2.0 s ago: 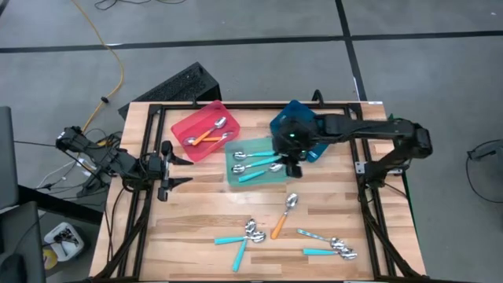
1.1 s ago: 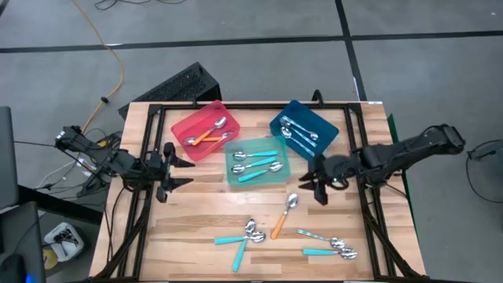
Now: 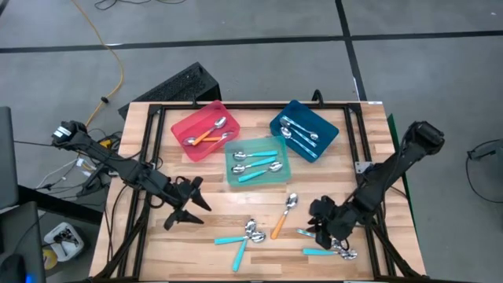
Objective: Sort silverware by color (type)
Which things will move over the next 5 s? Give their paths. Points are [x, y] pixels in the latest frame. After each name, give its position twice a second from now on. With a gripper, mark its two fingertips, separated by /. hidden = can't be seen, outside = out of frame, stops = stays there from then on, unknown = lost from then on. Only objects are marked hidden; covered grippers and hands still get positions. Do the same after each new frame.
robot's left gripper: [211, 211]/[204, 222] [212, 208]/[206, 220] [207, 203]/[200, 215] stops
robot's right gripper: [307, 231]/[308, 225] [297, 237]/[297, 230] [286, 230]/[286, 224] [298, 223]/[300, 216] [306, 220]/[309, 210] [311, 228]/[313, 218] [311, 225]/[315, 217] [311, 227]/[315, 219] [313, 228]/[317, 220] [309, 232]/[313, 223] [312, 239]/[315, 230]

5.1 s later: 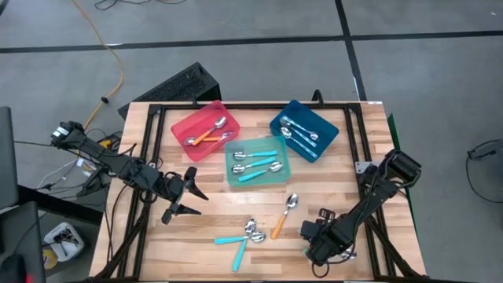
spoon with patterned blue handle: hidden hidden hidden hidden hidden hidden hidden hidden hidden [296, 224] [281, 208]
robot's left gripper: [208, 200]/[202, 213] [208, 199]/[202, 212] [208, 198]/[203, 210] [209, 196]/[203, 210] [208, 184]/[204, 197] [213, 168]/[209, 180] [216, 171]/[211, 182] [210, 178]/[201, 190] [212, 175]/[204, 187] [211, 173]/[202, 185] [209, 177]/[200, 189]
robot's right gripper: [313, 239]/[316, 230] [316, 240]/[318, 232] [317, 234]/[317, 233] [307, 230]/[307, 229] [306, 231]/[307, 230] [305, 232]/[306, 230] [303, 234]/[304, 232] [302, 233]/[303, 231] [295, 234]/[295, 233] [286, 226]/[287, 224] [267, 207]/[268, 205]

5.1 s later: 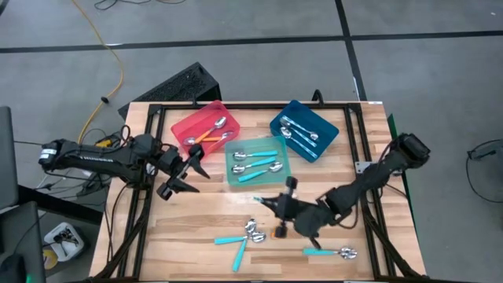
spoon with patterned blue handle: [278, 205] [256, 185] [246, 182] [242, 181] [238, 178] [237, 173] [237, 171] [237, 169] [238, 167] [246, 161] [266, 150]
robot's left gripper: [209, 177]/[200, 190] [209, 181]/[200, 193] [222, 171]/[217, 184] [222, 170]/[218, 184] [223, 170]/[218, 183] [228, 166]/[225, 179] [228, 162]/[227, 171] [228, 166]/[228, 166] [228, 164]/[228, 165] [217, 154]/[218, 163] [207, 146]/[209, 157]
robot's right gripper: [262, 201]/[262, 199] [237, 182]/[237, 180] [228, 183]/[228, 181] [226, 181]/[226, 179] [221, 179]/[220, 177] [220, 172]/[220, 170] [220, 172]/[220, 170] [220, 169]/[220, 167] [221, 166]/[221, 164] [222, 162]/[222, 160] [238, 135]/[239, 133]

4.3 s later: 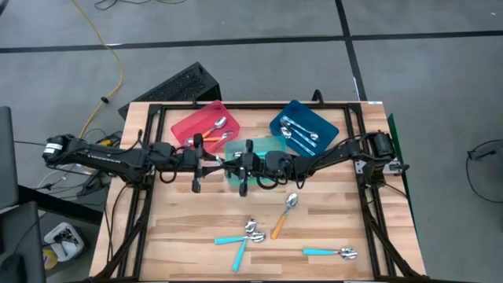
spoon with patterned blue handle: [238, 166] [258, 154] [277, 143] [297, 131] [299, 134] stops
robot's left gripper: [225, 161]/[225, 166] [208, 144]/[210, 156] [206, 146]/[209, 157] [206, 147]/[209, 158] [206, 147]/[209, 158] [206, 147]/[209, 158] [206, 147]/[209, 158] [206, 147]/[209, 158] [206, 148]/[208, 159] [201, 147]/[203, 158] [194, 146]/[195, 158]
robot's right gripper: [221, 164]/[221, 162] [228, 149]/[228, 147] [258, 122]/[259, 120] [287, 117]/[288, 116] [299, 125]/[300, 124] [298, 132]/[299, 131] [298, 132]/[300, 130] [296, 134]/[301, 129] [287, 124]/[292, 120] [277, 122]/[280, 116] [310, 141]/[311, 133]

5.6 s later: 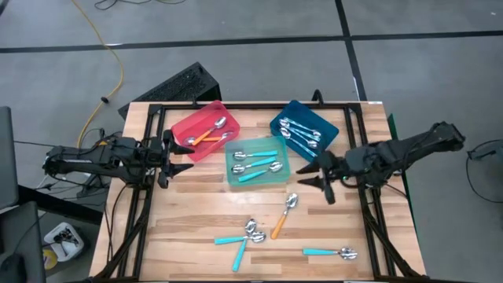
spoon with teal handle: [330, 252] [330, 252] [330, 252] [330, 252] hidden hidden hidden hidden hidden [298, 219] [277, 203]
robot's right gripper: [297, 182]/[296, 173] [287, 202]/[287, 195] [295, 225]/[296, 218] [300, 240]/[301, 232] [311, 253]/[312, 245] [312, 257]/[313, 244] [314, 257]/[315, 244] [316, 252]/[317, 244] [308, 243]/[309, 239] [289, 223]/[290, 218] [259, 200]/[260, 195]

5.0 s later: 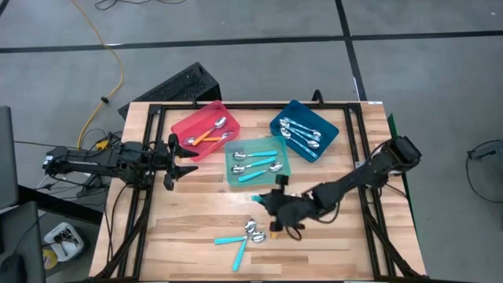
spoon with teal handle: [277, 203] [255, 182] [252, 160] [257, 144] [262, 145] [264, 151] [264, 155] stops
robot's right gripper: [259, 200]/[260, 195] [237, 183]/[237, 178] [229, 165]/[228, 160] [235, 146]/[234, 141] [243, 151]/[241, 147] [248, 153]/[247, 149] [248, 153]/[248, 149] [248, 156]/[248, 152] [248, 157]/[248, 152] [248, 156]/[248, 150] [245, 153]/[246, 145]

